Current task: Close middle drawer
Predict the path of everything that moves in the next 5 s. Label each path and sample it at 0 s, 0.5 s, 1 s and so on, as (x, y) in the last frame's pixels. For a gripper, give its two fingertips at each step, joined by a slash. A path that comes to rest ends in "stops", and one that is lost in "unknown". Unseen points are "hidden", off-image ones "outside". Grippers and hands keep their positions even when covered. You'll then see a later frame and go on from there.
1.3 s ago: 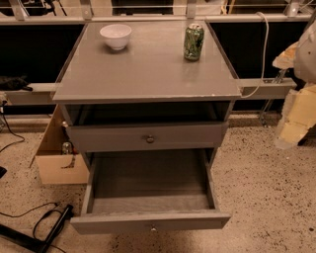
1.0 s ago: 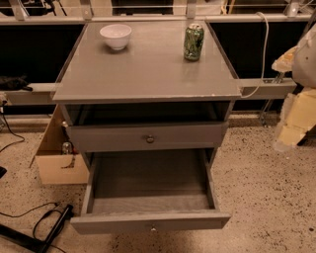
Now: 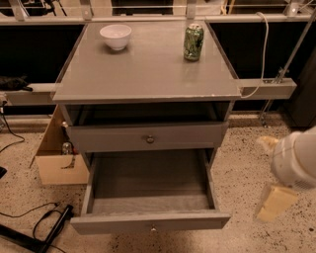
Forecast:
gray drawer with metal knob: (151, 192) (151, 192) (151, 192) (151, 192) (151, 192) (151, 192) (151, 192) (151, 190) (151, 186) (150, 181) (150, 175)
robot gripper with tan fingers: (258, 140)/(260, 218) (248, 171)/(245, 244) (245, 186)/(239, 251) (236, 192)/(232, 249) (219, 212)/(218, 244) (201, 231)/(201, 239) (186, 233)/(186, 236) (183, 229)/(183, 233) (180, 225)/(181, 228) (178, 215)/(178, 218) (178, 203)/(178, 207)

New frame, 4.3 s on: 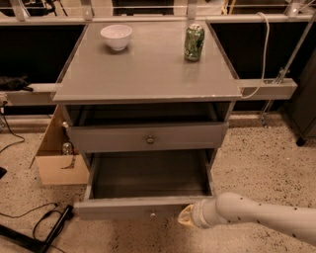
gray drawer with metal knob: (151, 183) (150, 177) (150, 172) (150, 169) (150, 169) (150, 163) (150, 159) stops
robot gripper with tan fingers: (178, 218)/(179, 222) (178, 207)/(178, 210) (177, 195)/(177, 199) (175, 189)/(175, 192) (169, 191)/(169, 195) (168, 183)/(168, 187) (169, 177)/(170, 180) (170, 177)/(171, 180) (170, 176)/(171, 180) (170, 177)/(171, 181) (180, 182)/(180, 186)

